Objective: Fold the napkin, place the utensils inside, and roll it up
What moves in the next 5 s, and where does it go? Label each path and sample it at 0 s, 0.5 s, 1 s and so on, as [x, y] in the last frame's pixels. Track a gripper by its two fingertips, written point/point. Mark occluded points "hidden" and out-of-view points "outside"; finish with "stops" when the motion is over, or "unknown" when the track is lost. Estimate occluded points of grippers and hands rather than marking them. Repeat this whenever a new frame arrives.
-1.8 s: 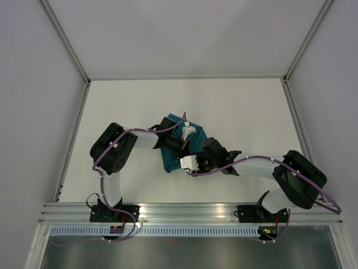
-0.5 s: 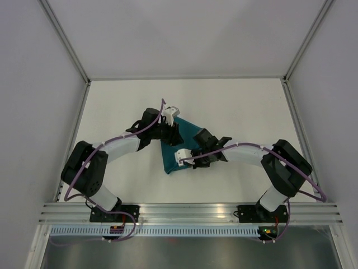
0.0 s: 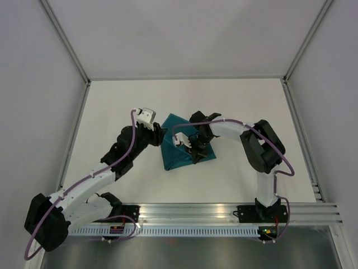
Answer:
teal napkin: [184, 145] [185, 143] [186, 143] [186, 143] [187, 143] [189, 144] [191, 146] [193, 149] [196, 152] stops
robot's left gripper: [161, 126]/[167, 128] [176, 137]/[182, 142] [190, 158]/[194, 166] [188, 157]/[192, 166] [189, 160]/[192, 165] [192, 161]/[193, 162] [196, 163]/[196, 163] [197, 165]/[198, 166] [201, 170]/[201, 170] stops
robot's right gripper: [194, 162]/[194, 162] [194, 163]/[194, 163] [194, 164]/[194, 164] [194, 164]/[194, 164] [195, 163]/[195, 163] [196, 162]/[196, 162] [198, 139]/[199, 132] [214, 145]/[217, 134] [207, 173]/[206, 158] [205, 172]/[204, 162] [205, 170]/[205, 169]

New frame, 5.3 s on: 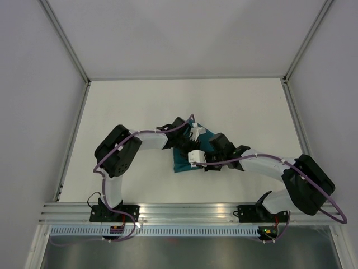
teal napkin: [196, 149] [200, 146] [202, 145] [203, 145] [203, 145] [203, 145] [204, 143] [204, 142] [204, 144] [203, 146] [202, 148]
robot's left gripper: [199, 165]/[201, 166] [186, 144]/[190, 145] [190, 149]/[195, 153] [197, 161]/[201, 169] [204, 160]/[206, 168] [207, 161]/[207, 164] [208, 161]/[208, 163] stops
robot's right gripper: [204, 166]/[204, 166] [206, 160]/[206, 160] [208, 162]/[207, 161] [207, 161]/[207, 161] [208, 161]/[208, 161] [208, 160]/[208, 160] [210, 160]/[210, 157] [215, 141]/[218, 135] [226, 138]/[232, 129] [219, 167]/[221, 153] [211, 168]/[212, 154]

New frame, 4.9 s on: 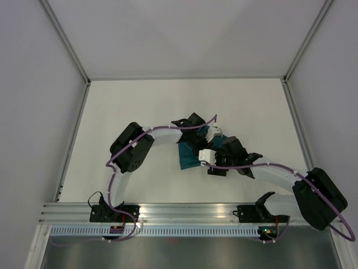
teal napkin: [202, 148] [200, 149] [199, 149] [198, 147] [197, 146] [200, 149] [205, 155] [206, 155] [207, 155] stops
robot's left gripper: [209, 163]/[209, 163] [208, 163]/[208, 163] [207, 163]/[207, 163] [202, 160]/[203, 161] [186, 138]/[190, 140] [179, 128]/[184, 130] [199, 157]/[202, 163] [204, 168]/[206, 176] [208, 171]/[208, 173] [211, 172]/[211, 172] [211, 172]/[211, 172]
robot's right gripper: [212, 169]/[213, 156] [209, 165]/[209, 155] [208, 164]/[208, 160] [207, 161]/[206, 159] [207, 160]/[207, 159] [208, 163]/[208, 163] [212, 172]/[212, 172] [212, 172]/[212, 172] [213, 172]/[213, 172] [214, 170]/[214, 168] [222, 128]/[227, 120]

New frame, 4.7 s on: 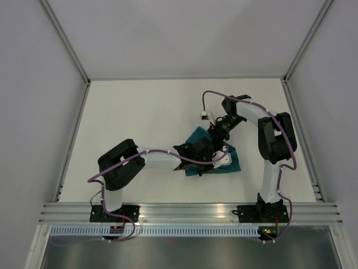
teal napkin: [210, 156] [208, 157] [206, 158] [205, 159] [204, 158] [203, 156] [202, 151] [202, 149] [204, 152] stops
robot's left gripper: [212, 172]/[212, 172] [210, 172]/[210, 172] [208, 173]/[208, 173] [208, 174]/[208, 174] [208, 174]/[208, 174] [204, 166]/[205, 167] [188, 138]/[191, 140] [188, 138]/[193, 142] [200, 159]/[203, 167] [204, 164]/[206, 173] [204, 162]/[205, 169]
robot's right gripper: [212, 152]/[213, 145] [228, 132]/[234, 122] [219, 172]/[221, 157] [213, 180]/[212, 165] [211, 174]/[211, 168] [211, 172]/[211, 170] [210, 164]/[209, 163] [208, 162]/[208, 161] [209, 168]/[209, 168] stops

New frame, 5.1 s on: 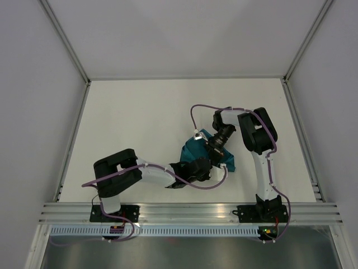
teal napkin: [206, 154] [208, 154] [211, 156] [212, 157] [211, 160] [209, 163] [207, 164] [205, 163] stops
robot's left gripper: [205, 164]/[206, 167] [208, 165]/[208, 165] [212, 166]/[212, 166] [212, 166]/[212, 166] [211, 170]/[211, 170] [210, 174]/[210, 174] [209, 173]/[209, 173] [204, 168]/[206, 169] [186, 135]/[190, 138] [181, 137]/[186, 140] [203, 165]/[206, 172]
robot's right gripper: [211, 169]/[211, 168] [212, 167]/[213, 165] [217, 139]/[222, 132] [235, 139]/[242, 129] [224, 171]/[226, 157] [218, 180]/[218, 166] [216, 175]/[216, 172] [213, 172]/[213, 171] [212, 169]/[212, 169] [211, 166]/[211, 166] [212, 169]/[212, 169]

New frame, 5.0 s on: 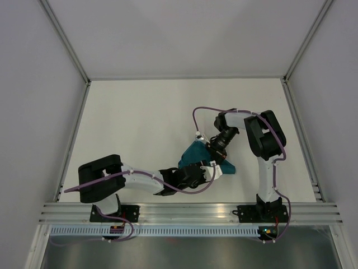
teal napkin: [205, 161] [205, 161] [206, 161] [206, 160] [205, 160] [204, 160] [203, 160] [202, 157] [202, 153] [203, 154] [204, 156]
robot's left gripper: [203, 165]/[206, 173] [206, 167]/[208, 174] [209, 171]/[209, 171] [207, 166]/[207, 166] [207, 164]/[207, 165] [207, 164]/[207, 165] [206, 166]/[206, 166] [202, 160]/[203, 162] [186, 135]/[189, 137] [191, 148]/[197, 156] [199, 159]/[202, 168]
robot's right gripper: [212, 169]/[212, 169] [213, 170]/[213, 170] [214, 171]/[214, 168] [214, 155]/[217, 147] [225, 150]/[229, 139] [217, 169]/[218, 156] [214, 169]/[214, 161] [211, 164]/[211, 164] [211, 160]/[211, 160] [211, 161]/[211, 161] [213, 165]/[213, 165]

